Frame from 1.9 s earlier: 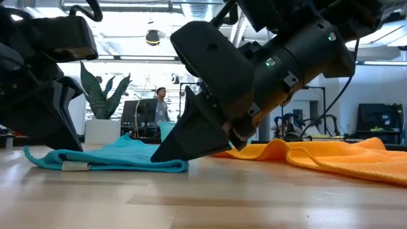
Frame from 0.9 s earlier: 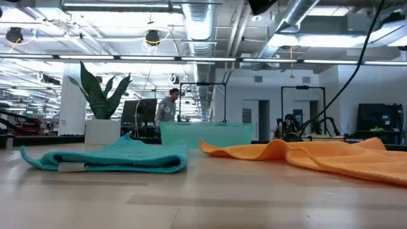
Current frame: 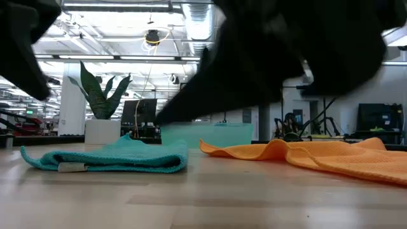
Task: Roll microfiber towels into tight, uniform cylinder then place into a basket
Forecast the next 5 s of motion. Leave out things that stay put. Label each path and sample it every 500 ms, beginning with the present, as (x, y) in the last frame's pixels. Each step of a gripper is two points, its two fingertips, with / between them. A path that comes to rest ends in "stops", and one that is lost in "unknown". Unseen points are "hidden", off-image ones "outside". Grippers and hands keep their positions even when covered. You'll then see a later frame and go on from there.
teal microfiber towel: (114, 156) (114, 156) (115, 156) (116, 156) (114, 155) (81, 128) (69, 108) (91, 121) (103, 126) (81, 112) (67, 111)
robot's left gripper: (49, 100)/outside (70, 145)/(37, 171) (68, 158)/(39, 184) (61, 169)/(56, 173) (55, 163)/(55, 164) outside outside (70, 77)/(70, 77) (86, 97)/(86, 97) (41, 71)/(41, 71) outside
robot's right gripper: (154, 124)/(158, 117) (167, 156)/(169, 144) (168, 163)/(168, 152) (173, 174)/(173, 165) (164, 181)/(164, 181) (131, 128)/(132, 129) (128, 41)/(129, 42) (161, 101)/(161, 101) (163, 108)/(164, 108) (157, 91)/(157, 91) outside

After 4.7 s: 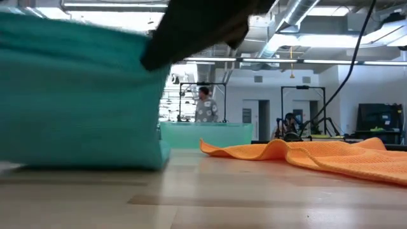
teal microfiber towel: (67, 103) (67, 117) (68, 131) (75, 145) (78, 150) (78, 152) (78, 153) stops
robot's left gripper: outside outside (17, 96)/(17, 96) (36, 102)/(36, 102) (36, 100)/(23, 105) (63, 80)/(55, 86) (69, 128)/(62, 136) (70, 149)/(64, 157) stops
robot's right gripper: (150, 64)/(150, 64) outside (145, 79)/(145, 80) (159, 134)/(159, 134) (160, 133)/(160, 133) (160, 140)/(162, 140) (156, 138)/(162, 139) (155, 129)/(163, 131) (153, 129)/(161, 131) (159, 135)/(173, 139) (129, 61)/(148, 75)

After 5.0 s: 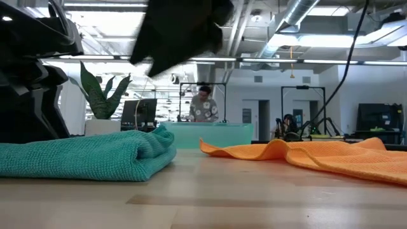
robot's left gripper: (69, 151)/(63, 159) (70, 151)/(64, 159) (71, 150)/(66, 159) (73, 132)/(68, 140) (64, 85)/(55, 90) (24, 46)/(0, 44) outside outside outside (64, 62)/(40, 72) (70, 100)/(57, 112)
robot's right gripper: (129, 61)/(148, 75) (103, 90)/(125, 97) (129, 160)/(144, 155) (145, 164)/(157, 159) (132, 130)/(146, 130) (170, 40)/(177, 49) (166, 5)/(173, 20) (155, 12)/(164, 26) (159, 14)/(168, 30) (131, 38)/(145, 55) (125, 69)/(133, 77)

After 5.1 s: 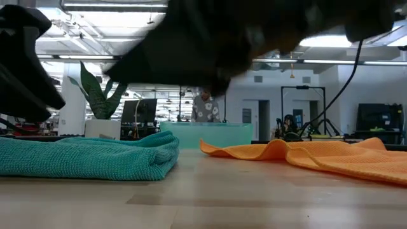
robot's left gripper: (62, 108)/(49, 118) (51, 116)/(50, 116) (31, 168)/(31, 168) (34, 151)/(34, 151) (19, 56)/(19, 56) (22, 50)/(0, 47) outside outside (17, 160)/outside (19, 160)/outside (17, 155)/outside
robot's right gripper: (106, 77)/(114, 84) (105, 131)/(106, 131) (127, 168)/(127, 168) (127, 173)/(129, 173) (121, 172)/(124, 172) (101, 140)/(119, 148) (153, 15)/(160, 41) (140, 119)/(145, 114) (138, 156)/(144, 142) (134, 149)/(141, 139) (132, 146)/(140, 137)

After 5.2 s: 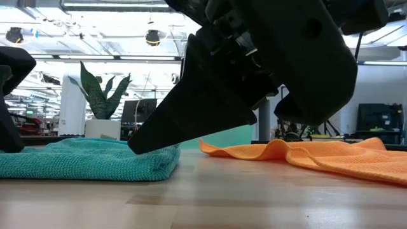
robot's left gripper: (22, 154)/outside (8, 174)/outside (0, 174)/outside (1, 173)/outside (3, 172)/outside (11, 171)/(6, 172) outside outside outside outside outside
robot's right gripper: (131, 146)/(139, 137) (143, 161)/(148, 151) (142, 163)/(147, 153) (143, 165)/(149, 157) (153, 174)/(158, 167) (158, 175)/(160, 174) (157, 180)/(157, 180) (122, 142)/(123, 144) (150, 165)/(151, 168) (163, 181)/(165, 182) (166, 184)/(168, 185)

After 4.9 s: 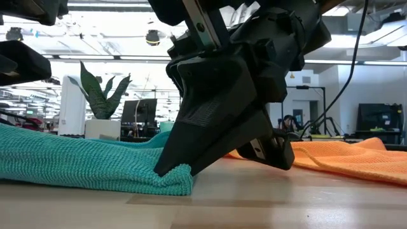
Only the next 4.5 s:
teal microfiber towel: (80, 161) (81, 162) (83, 163) (87, 165) (90, 163) stops
robot's left gripper: outside outside (21, 157)/(4, 160) (19, 173)/(5, 176) (15, 174)/(2, 178) (12, 176)/outside (11, 177)/outside (7, 178)/outside stops
robot's right gripper: (167, 184)/(169, 186) (165, 184)/(167, 185) (164, 184)/(166, 186) (151, 175)/(163, 187) (177, 144)/(202, 173) (213, 50)/(210, 71) (189, 112)/(170, 95) (157, 176)/(146, 145) (169, 191)/(166, 177) (159, 185)/(161, 169)

